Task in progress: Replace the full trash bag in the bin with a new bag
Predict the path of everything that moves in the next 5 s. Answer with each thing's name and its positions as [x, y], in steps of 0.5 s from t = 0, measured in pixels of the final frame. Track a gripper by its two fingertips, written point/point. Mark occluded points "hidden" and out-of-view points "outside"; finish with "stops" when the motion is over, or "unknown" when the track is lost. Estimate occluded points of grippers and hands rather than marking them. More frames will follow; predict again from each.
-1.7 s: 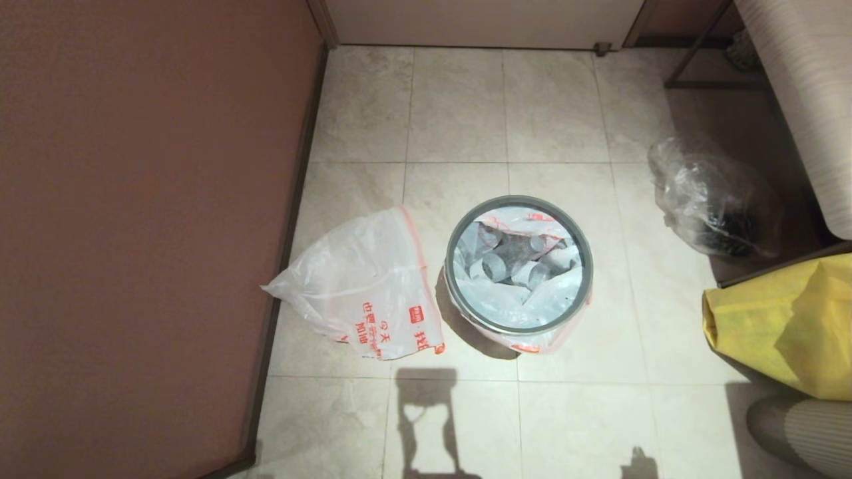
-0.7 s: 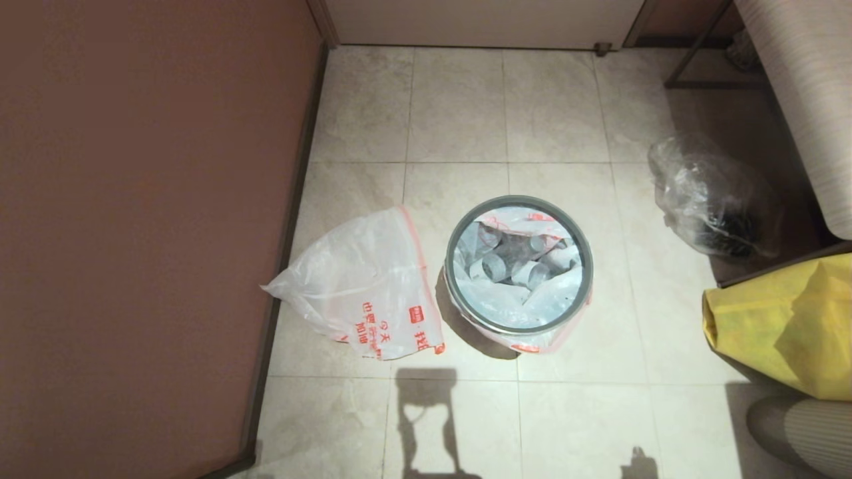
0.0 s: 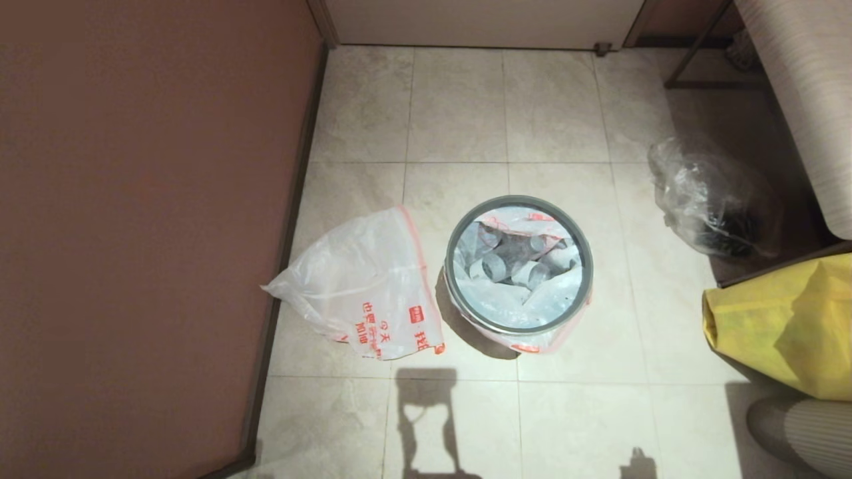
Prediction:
robot's right gripper: outside outside outside outside [739, 222]/[741, 221] [665, 254]/[666, 253] [604, 271]/[636, 266] [572, 267]/[621, 258] [572, 259]/[602, 254] [590, 254]/[592, 254] [601, 243]/[603, 243]

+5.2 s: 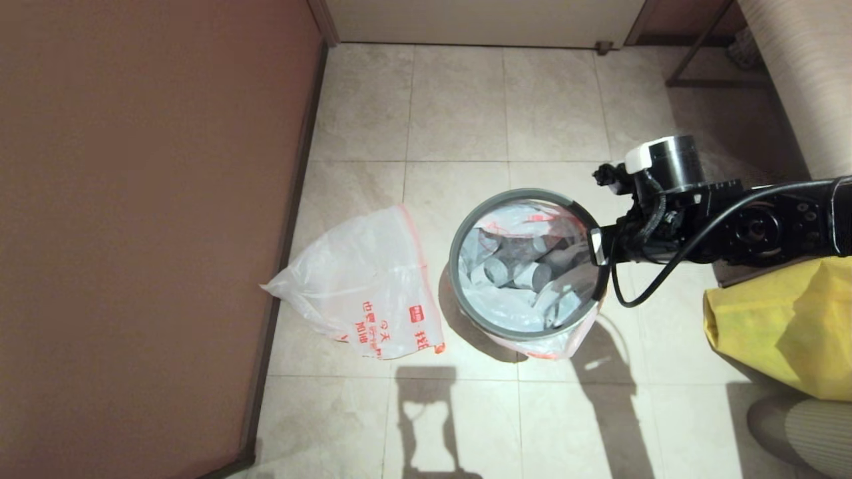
gray bin rim ring: [528, 265] [522, 268] [527, 272] [537, 278] [538, 279] [536, 279] [535, 289] [548, 292] [571, 290] [593, 296] [641, 308]
robot's right gripper: [605, 240]/[607, 240] [603, 243]/[604, 243] [610, 251]/[611, 251] [619, 262]/[621, 263] [611, 270]/[652, 273] [597, 295]/[654, 307] [604, 303]/[627, 308] [614, 306]/[617, 307] [644, 289]/[646, 290] [777, 278]/[779, 279] [817, 292]/[818, 293]

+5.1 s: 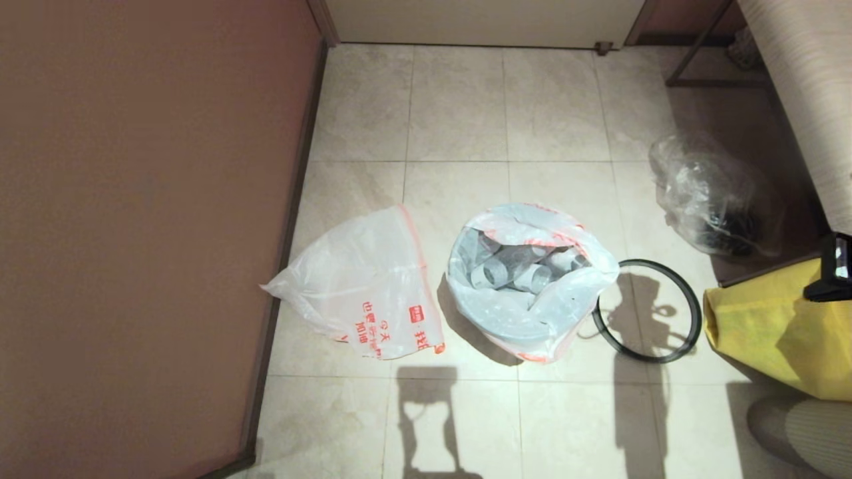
white bag filled with trash: [527, 281] [527, 281] [527, 281] [527, 281] [530, 281] [534, 281] [539, 281] [538, 277] [537, 275] [540, 279] [544, 284]
round black trash bin: [520, 281] [520, 281] [520, 281] [520, 281] [523, 281] [529, 282] [534, 283] [539, 286] stops
robot's right gripper: [810, 293]/[812, 293] [732, 282]/[734, 283] [633, 262]/[669, 270] [591, 263]/[632, 269] [575, 259]/[615, 263] [591, 258]/[602, 259] [610, 266]/[611, 266] [591, 239]/[592, 239] [591, 156]/[592, 157] [718, 113]/[719, 114] [670, 239]/[707, 256]

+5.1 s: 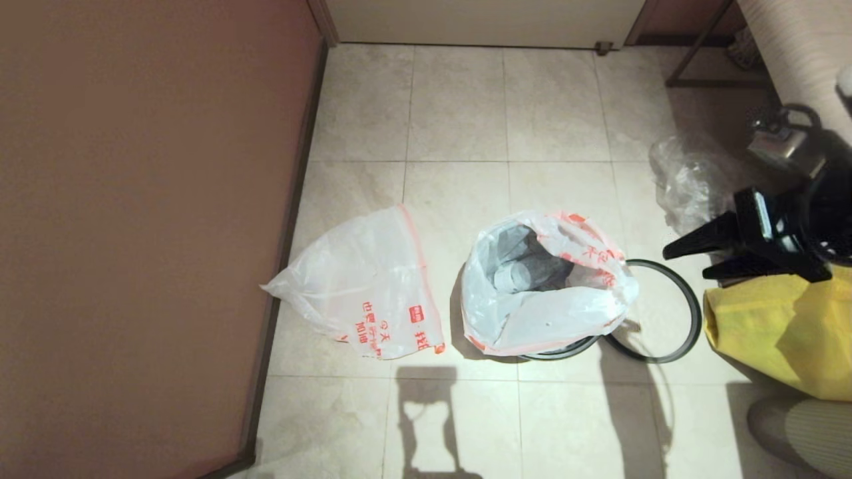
white bag filled with trash: [545, 285] [545, 285] [545, 285] [544, 282] [559, 252] [628, 132] [685, 80] [680, 157] [633, 204] [597, 223] [585, 227]
robot's right gripper: [665, 251]/[705, 268] [597, 270]/[646, 292] [580, 284]/[622, 298] [590, 295]/[591, 295] [599, 224]/[600, 225] outside outside [759, 92]/[760, 93] [696, 181]/[720, 185] [739, 161]/[785, 183] [788, 190]/[819, 224]

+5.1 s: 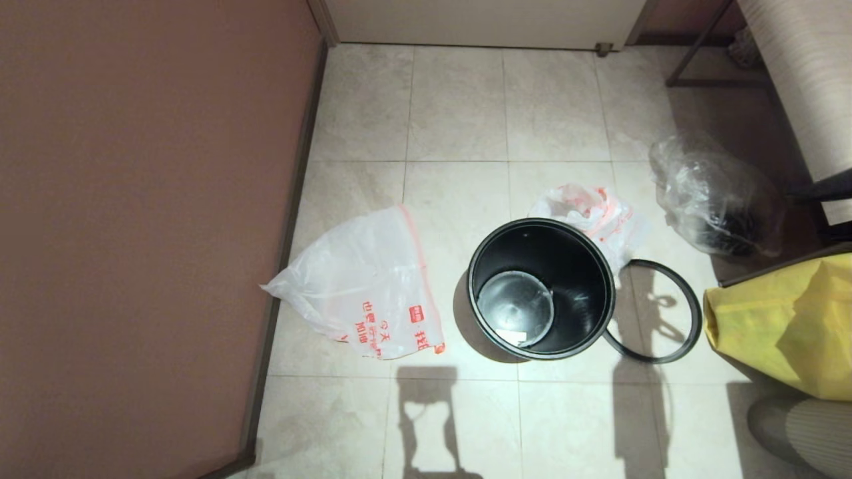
robot's left gripper: outside outside outside outside outside outside outside outside outside outside [135, 257]/[137, 257]
robot's right gripper: [793, 200]/[821, 229] outside outside outside outside outside stops

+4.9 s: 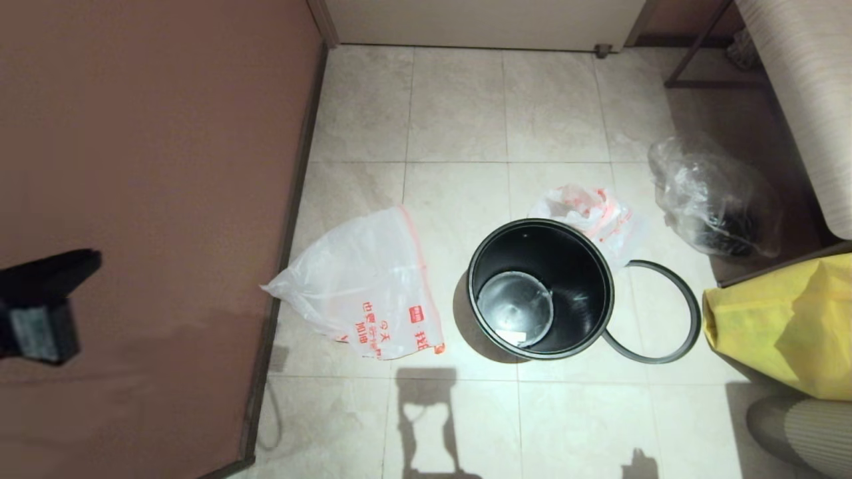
empty white bag with red print: [365, 286] [365, 286] [365, 286] [364, 286] [364, 287] [360, 288] [361, 289] [363, 292] [329, 324] [316, 374] [439, 359]
robot's left gripper: [96, 259]/[98, 260] [298, 268]/[300, 269] [350, 258]/[379, 270] [382, 295]/[420, 306] [374, 301]/[412, 309] [388, 312]/[390, 312] [380, 310]/[381, 310] [349, 277]/[351, 277] [281, 315]/[282, 315] [227, 409]/[227, 410] [470, 189]/[472, 189]

